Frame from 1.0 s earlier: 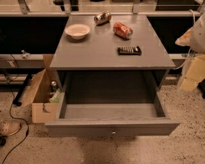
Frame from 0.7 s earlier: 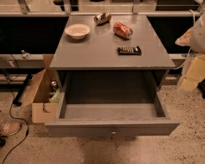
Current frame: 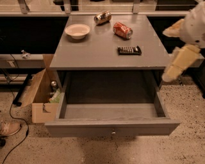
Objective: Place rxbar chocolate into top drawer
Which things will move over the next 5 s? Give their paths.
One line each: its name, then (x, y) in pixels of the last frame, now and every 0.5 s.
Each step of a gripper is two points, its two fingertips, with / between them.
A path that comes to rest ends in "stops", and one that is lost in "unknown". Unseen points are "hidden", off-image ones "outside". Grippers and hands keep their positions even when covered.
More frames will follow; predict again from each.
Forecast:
black rxbar chocolate bar: (129, 51) (129, 51) (129, 51) (129, 51) (129, 51) (129, 51) (130, 50) (131, 48) (136, 41) (138, 46) (139, 57)
robot gripper: (166, 79)/(164, 33) (145, 66)/(146, 31) (133, 61)/(137, 36) (131, 59)/(136, 37) (129, 58)/(135, 38) (127, 58)/(132, 42) (127, 55)/(130, 45) (130, 50)/(131, 43) (135, 44)/(135, 35) (137, 50)/(138, 39) (138, 61)/(139, 50)

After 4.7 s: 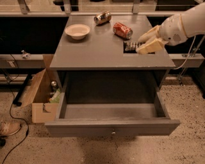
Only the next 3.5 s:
black rxbar chocolate bar: (139, 48) (139, 61) (140, 75) (140, 87) (139, 94) (135, 99) (127, 100) (127, 103)
robot gripper: (138, 52)/(139, 41) (138, 65)/(139, 55) (137, 79)/(139, 69) (137, 90)/(139, 81) (137, 96)/(140, 88) (134, 102)/(137, 94) (126, 102)/(129, 95) (125, 107)/(133, 87)

